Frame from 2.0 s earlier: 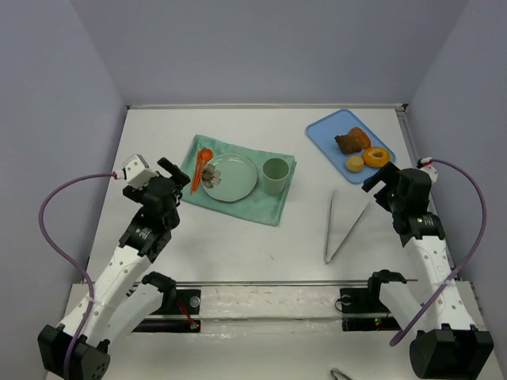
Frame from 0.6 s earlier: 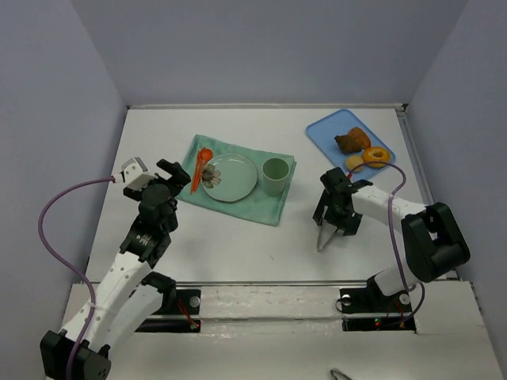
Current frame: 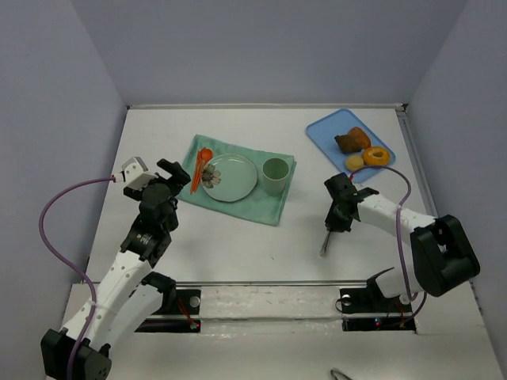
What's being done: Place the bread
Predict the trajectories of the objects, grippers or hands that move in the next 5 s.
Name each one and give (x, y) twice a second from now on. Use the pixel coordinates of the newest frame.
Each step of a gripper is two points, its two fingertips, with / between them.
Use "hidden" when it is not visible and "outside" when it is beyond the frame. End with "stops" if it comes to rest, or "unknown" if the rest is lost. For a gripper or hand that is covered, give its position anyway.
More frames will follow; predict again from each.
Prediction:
metal tongs: (335, 217) (327, 188) (338, 165) (343, 149) (344, 141) (345, 143) (328, 138) (260, 143) (236, 179) (233, 177) (247, 168)
dark brown bread: (347, 143) (347, 143) hidden hidden hidden hidden hidden (236, 129) (211, 176) (213, 175) (222, 181)
robot's left gripper: (153, 178)/(176, 162) (153, 179)/(176, 162) (152, 179)/(174, 162) (151, 180)/(173, 163) (151, 180)/(173, 163) (151, 180)/(173, 163) (152, 180)/(174, 164) (153, 182)/(175, 166) (140, 186)/(159, 169) stops
robot's right gripper: (330, 229)/(331, 229) (323, 200)/(325, 200) (337, 174)/(346, 176) (337, 157)/(352, 159) (338, 152)/(354, 150) (347, 156)/(355, 154) (341, 132)/(349, 131) (255, 155)/(261, 149) (239, 186)/(244, 178) (233, 190)/(240, 177) (233, 176)/(242, 165)

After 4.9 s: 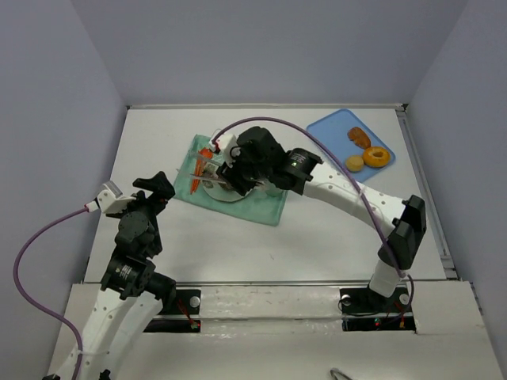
metal tongs: (224, 174) (338, 143) (359, 174) (356, 174) (353, 176) (309, 148) (255, 165) (251, 172) (250, 170) (250, 171) (261, 171)
round yellow bun: (354, 163) (354, 163) (354, 163) (353, 161) (353, 157) (292, 116) (232, 147) (231, 161) (231, 158) (237, 168) (238, 176)
robot's right gripper: (228, 184)/(236, 171) (327, 146)/(340, 146) (353, 182)/(367, 186) (347, 182)/(362, 187) (352, 186)/(357, 188) (308, 160)/(313, 159) (260, 176)/(265, 172) (257, 182)/(265, 176) (255, 182)/(265, 174) (254, 182)/(265, 174) (264, 167)/(275, 161)

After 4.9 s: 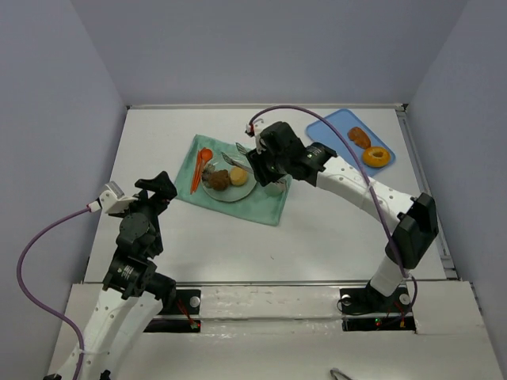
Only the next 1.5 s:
metal tongs: (251, 165) (289, 185) (321, 204) (314, 208)
robot's right gripper: (256, 177)/(267, 170) (324, 160)/(337, 161) (312, 213)/(329, 215) (316, 188)/(342, 194)

